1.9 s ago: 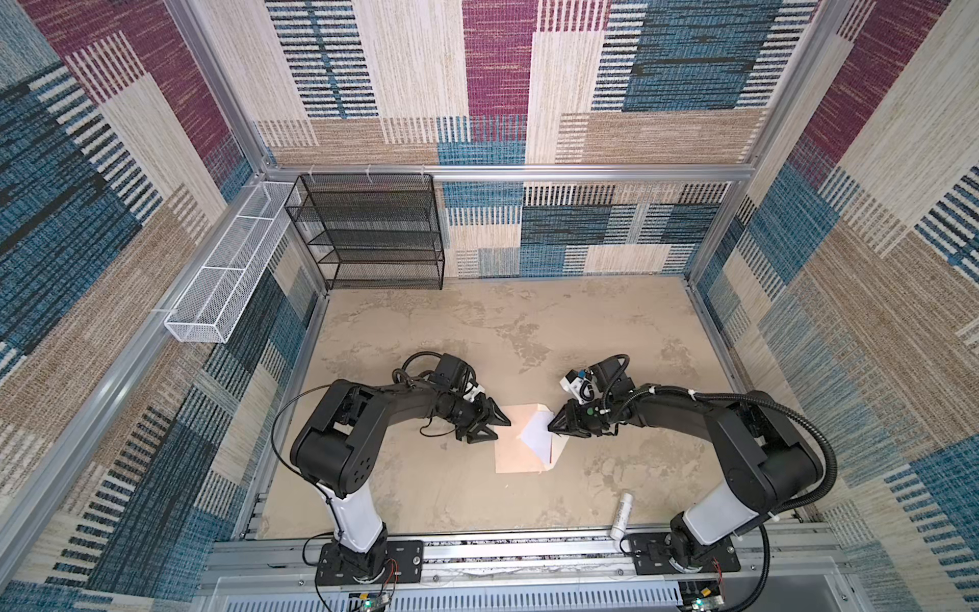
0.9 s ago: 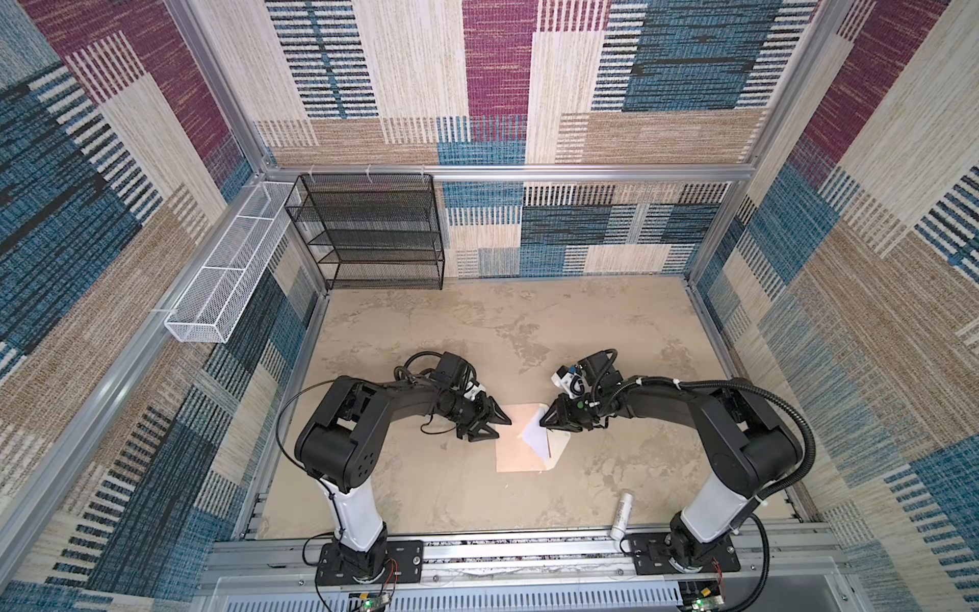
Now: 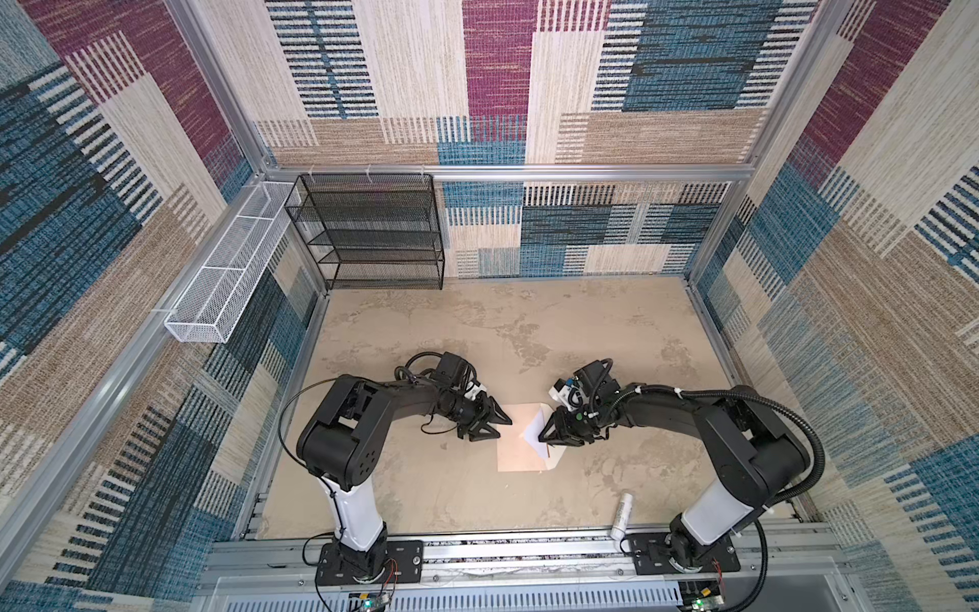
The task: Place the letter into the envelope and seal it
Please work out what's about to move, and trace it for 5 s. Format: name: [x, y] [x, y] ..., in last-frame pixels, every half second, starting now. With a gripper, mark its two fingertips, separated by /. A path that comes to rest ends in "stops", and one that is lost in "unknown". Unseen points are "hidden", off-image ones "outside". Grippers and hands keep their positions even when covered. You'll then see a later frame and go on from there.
robot's left gripper: [499, 436]/[511, 424] [499, 436]/[511, 424] [499, 436]/[511, 424] [500, 436]/[511, 424] [499, 435]/[511, 422] [498, 421]/[514, 406] [496, 398]/[513, 386] [492, 382]/[514, 379] [514, 413]/[537, 420] [511, 420]/[535, 429] [503, 420]/[528, 430]
robot's right gripper: [539, 440]/[548, 443] [532, 438]/[540, 441] [526, 443]/[534, 445] [522, 437]/[532, 440] [529, 429]/[544, 432] [542, 396]/[559, 399] [553, 386]/[572, 389] [584, 409]/[606, 421] [609, 466]/[634, 482] [611, 480]/[637, 496] [608, 491]/[638, 508]

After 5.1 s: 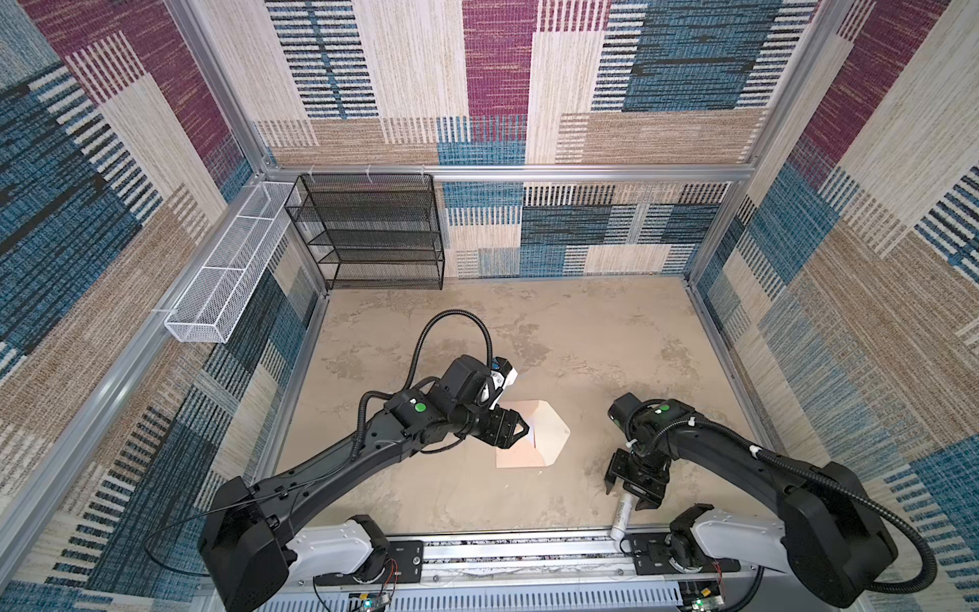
white glue stick: [621, 516] [621, 517] [589, 430] [550, 335] [535, 313] [528, 313] [521, 317] [519, 317] [520, 320] stops
robot's left gripper: [503, 420]/[527, 430] [502, 416]/[526, 427] [508, 402]/[532, 414] [509, 355]/[537, 366] [513, 327]/[539, 337] [519, 323]/[537, 331] stops
robot's right gripper: [609, 494]/[636, 509] [617, 511]/[629, 517] [586, 423]/[595, 428] [547, 321]/[556, 324] [531, 300]/[539, 301] [521, 306]/[529, 307] stops

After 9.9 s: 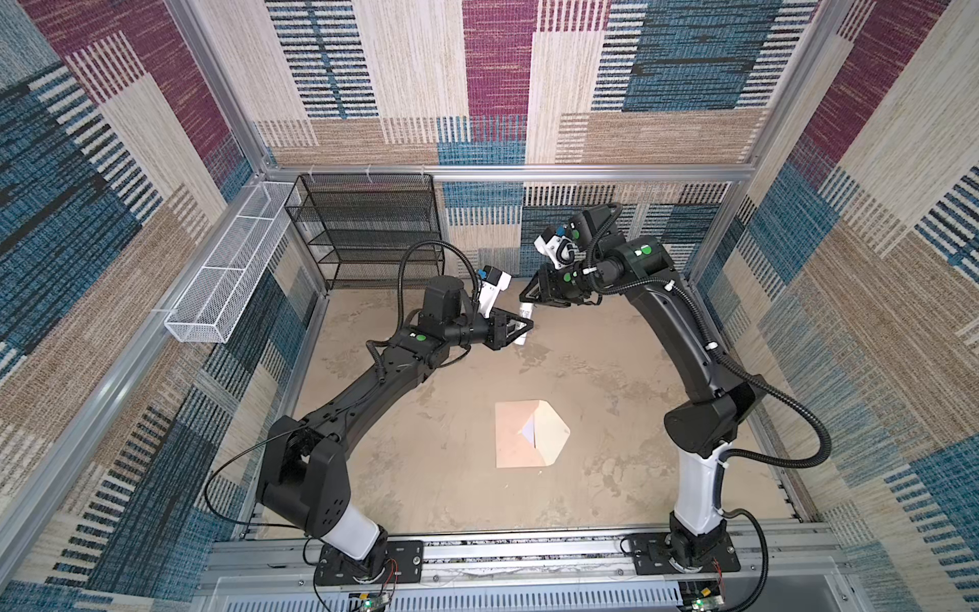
white glue stick: [523, 321] [512, 356] [509, 347] [503, 340] [493, 337] [493, 337] [492, 335] [491, 315] [495, 284] [506, 279] [510, 282]
robot's left gripper: [524, 325]/[530, 327] [514, 359]/[520, 360] [512, 348]/[518, 350] [505, 339]/[512, 342] [496, 335]/[502, 338] [494, 335]/[501, 338] [494, 335]/[501, 338] [491, 317]/[499, 320] [496, 272]/[503, 272] [511, 274]/[518, 274] [512, 278]/[519, 278]
robot's right gripper: [523, 295]/[531, 297] [534, 258]/[541, 260] [558, 309]/[567, 310] [589, 364]/[598, 367] [595, 377]/[604, 380] [595, 376]/[604, 380] [590, 372]/[606, 378] [587, 329]/[607, 335] [529, 330]/[548, 319] [514, 310]/[533, 299] [507, 309]/[523, 298]

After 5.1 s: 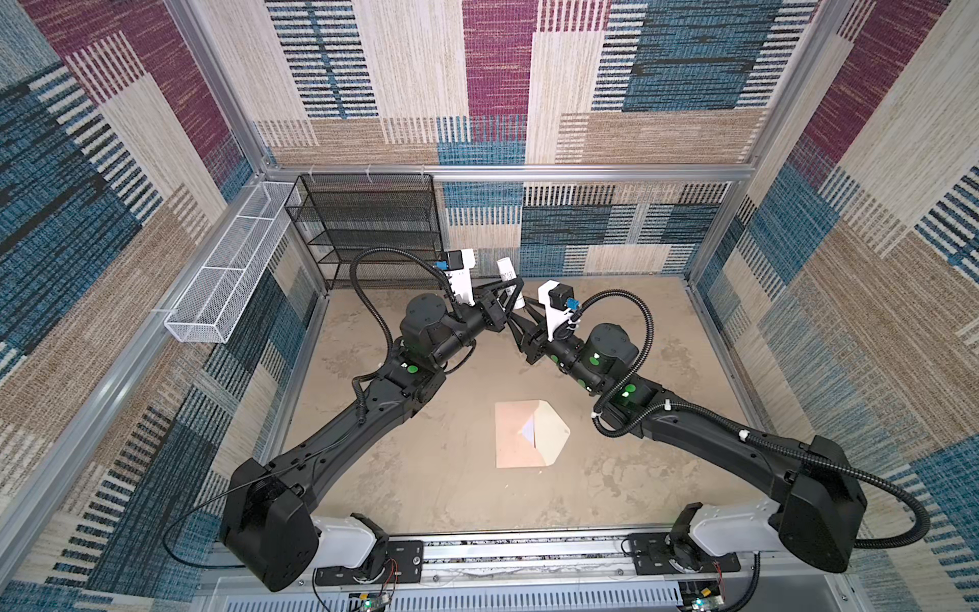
white glue stick: [511, 283] [509, 285] [509, 286] [507, 293] [504, 307] [501, 305] [501, 290] stops
robot's left gripper: [513, 280]/[519, 280] [513, 282]/[519, 282] [513, 283]/[519, 283] [510, 290]/[516, 290] [513, 308]/[517, 310] [496, 296]/[503, 298] [506, 288]/[514, 288] stops
robot's right gripper: [505, 310]/[521, 299] [509, 304]/[520, 297] [509, 307]/[518, 301] [507, 313]/[515, 307] [511, 335]/[514, 329] [515, 354]/[526, 334] [502, 325]/[523, 309] [504, 311]/[518, 301] [503, 312]/[515, 304] [505, 313]/[513, 307] [505, 318]/[513, 312]

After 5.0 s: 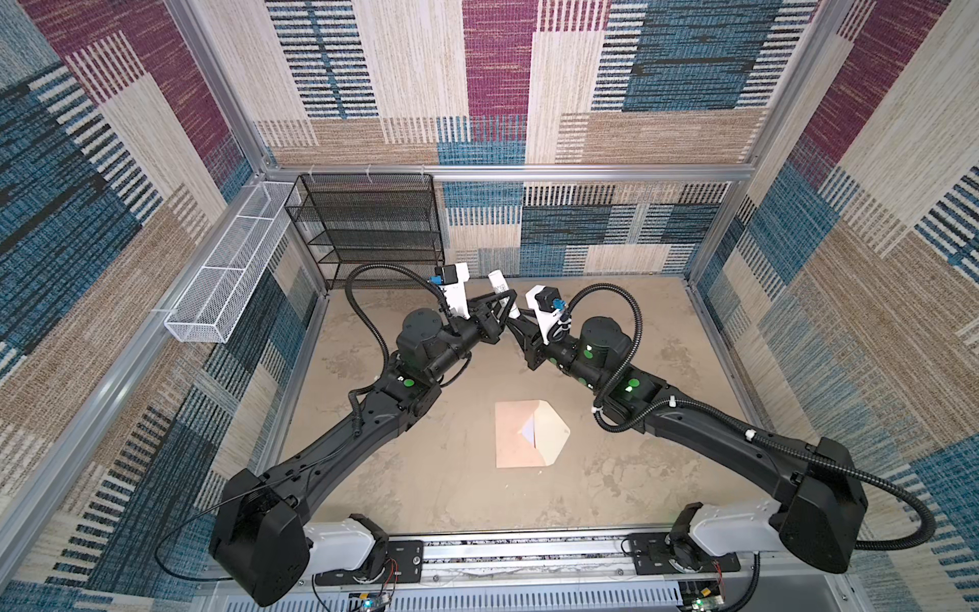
white glue stick: [503, 295] [514, 303] [509, 291] [504, 279] [503, 275] [505, 277] [506, 283] [506, 289] [511, 301] [503, 275] [506, 275]
robot's left gripper: [505, 292]/[512, 292] [518, 300]/[521, 303] [501, 285]/[507, 287] [503, 272]/[510, 272] [507, 273]/[515, 273] [508, 275]/[516, 275] [507, 280]/[514, 281] [513, 289]/[517, 291] [517, 299]/[520, 303] [504, 272]/[512, 273] [508, 273]/[516, 273]
robot's right gripper: [505, 318]/[513, 312] [515, 330]/[518, 324] [511, 356]/[518, 338] [505, 319]/[527, 303] [504, 300]/[525, 287] [505, 298]/[517, 290] [505, 301]/[514, 294] [504, 316]/[509, 308] [507, 349]/[509, 328] [500, 332]/[518, 311] [507, 300]/[527, 287]

